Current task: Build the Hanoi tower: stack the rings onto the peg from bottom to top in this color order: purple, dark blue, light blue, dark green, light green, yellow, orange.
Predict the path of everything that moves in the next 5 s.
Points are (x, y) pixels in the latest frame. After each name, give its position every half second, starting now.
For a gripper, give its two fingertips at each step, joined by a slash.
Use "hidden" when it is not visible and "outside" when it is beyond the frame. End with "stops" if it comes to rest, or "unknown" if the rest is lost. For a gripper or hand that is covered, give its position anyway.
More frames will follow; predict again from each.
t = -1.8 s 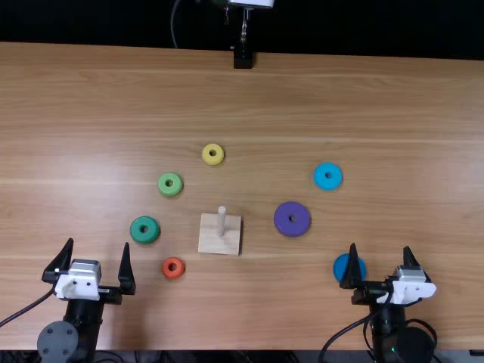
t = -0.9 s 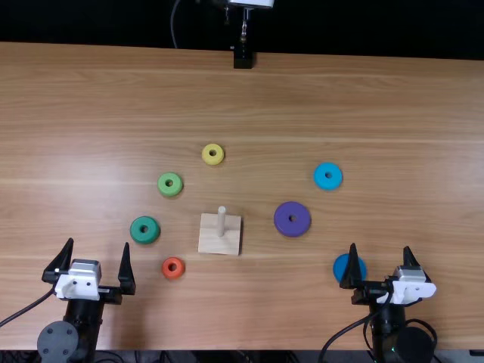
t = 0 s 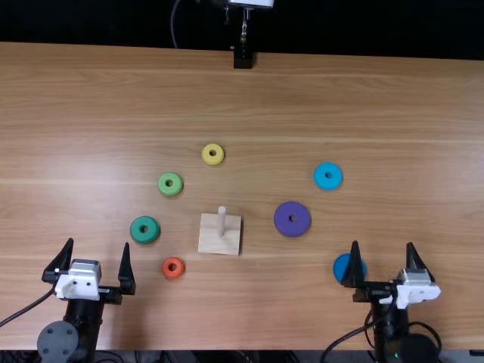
purple ring: (292, 219) (292, 219) (292, 219) (292, 219) (292, 219) (292, 219) hidden (292, 219) (297, 218) (301, 217) (305, 216)
robot's right gripper: (356, 240)/(408, 241) (375, 250)/(439, 242) (369, 207)/(435, 196) (300, 179)/(352, 163) (262, 197)/(305, 178) (258, 211)/(298, 194) (269, 213)/(308, 198) (270, 223)/(309, 209) (270, 226)/(308, 211) (276, 218)/(309, 210) (282, 213)/(318, 205)

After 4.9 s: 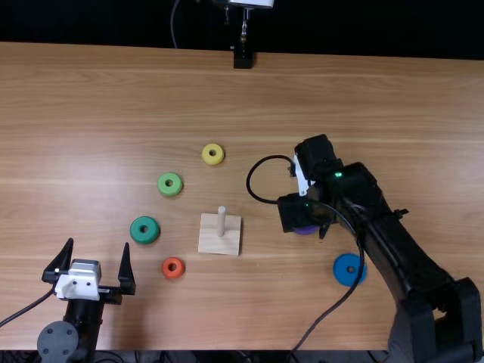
purple ring: (305, 216) hidden hidden (241, 179) (229, 188) (221, 195) (222, 200) hidden hidden (219, 230) (219, 230)
robot's right gripper: (283, 218)/(318, 210) (265, 187)/(304, 176) (232, 184)/(272, 166) (219, 189)/(259, 168) (204, 200)/(242, 177) (197, 208)/(235, 183) (201, 214)/(237, 190) (199, 214)/(235, 191) (198, 215)/(234, 191) (198, 217)/(236, 191) (188, 208)/(230, 181)

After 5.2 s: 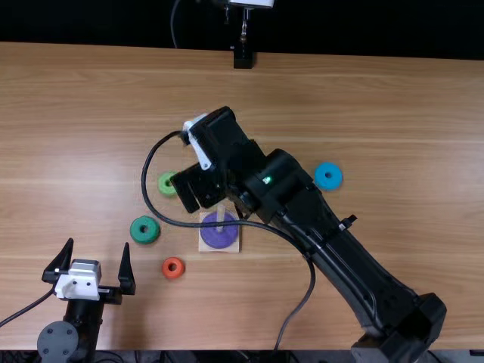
robot's right gripper: (178, 184)/(221, 157) (228, 174)/(270, 159) (288, 217)/(330, 204) (311, 254)/(354, 244) (327, 267)/(370, 258) (328, 271)/(370, 262) (328, 271)/(370, 262) (328, 271)/(370, 262) (327, 272)/(369, 263) (331, 267)/(360, 261) (328, 267)/(358, 261)

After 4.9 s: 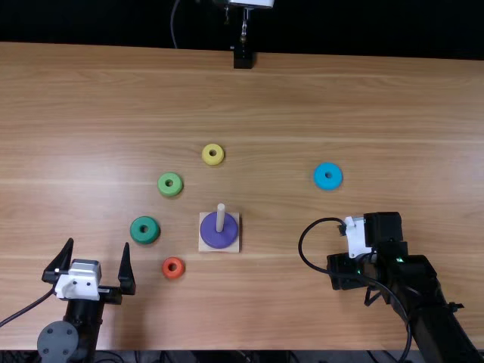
dark blue ring: hidden hidden (332, 217) (287, 197) (255, 199) (225, 200) (223, 200) (222, 201) (218, 205) stops
robot's right gripper: (328, 267)/(358, 261) (333, 245)/(365, 238) (316, 218)/(349, 203) (268, 205)/(298, 182) (228, 207)/(255, 179) (208, 211)/(233, 182) (206, 211)/(231, 183) (204, 212)/(230, 184) (200, 217)/(224, 188) stops

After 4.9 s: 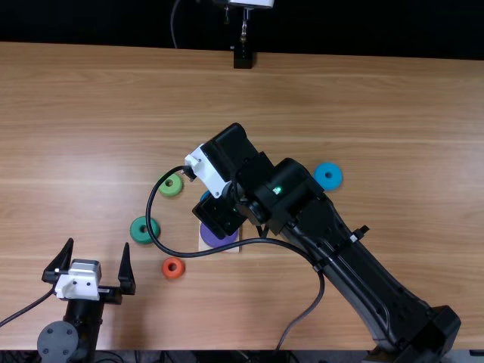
robot's right gripper: (200, 217)/(225, 188) (200, 217)/(225, 189) (200, 217)/(225, 189) (199, 222)/(229, 188) (197, 223)/(230, 186) (206, 210)/(223, 190) (214, 205)/(219, 200) (220, 199)/(221, 198) (226, 194)/(226, 194) (227, 194)/(227, 194) (228, 200)/(228, 199)

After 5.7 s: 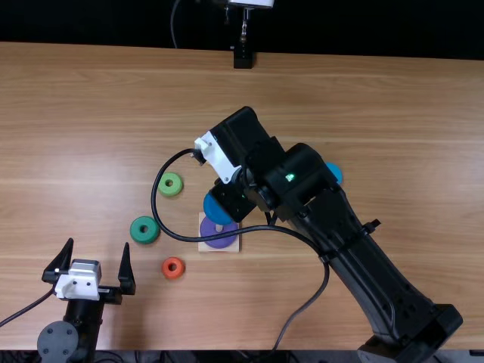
dark blue ring: (221, 206) (221, 206) hidden hidden hidden (219, 228) stops
robot's right gripper: (223, 189)/(226, 186) (224, 188)/(225, 188) (214, 195)/(214, 195) (207, 201)/(207, 201) (205, 204)/(205, 204) (204, 206)/(206, 203) (188, 184)/(212, 159) (250, 131)/(287, 113) (302, 139)/(344, 131) (305, 152)/(348, 148) (309, 161)/(352, 158)

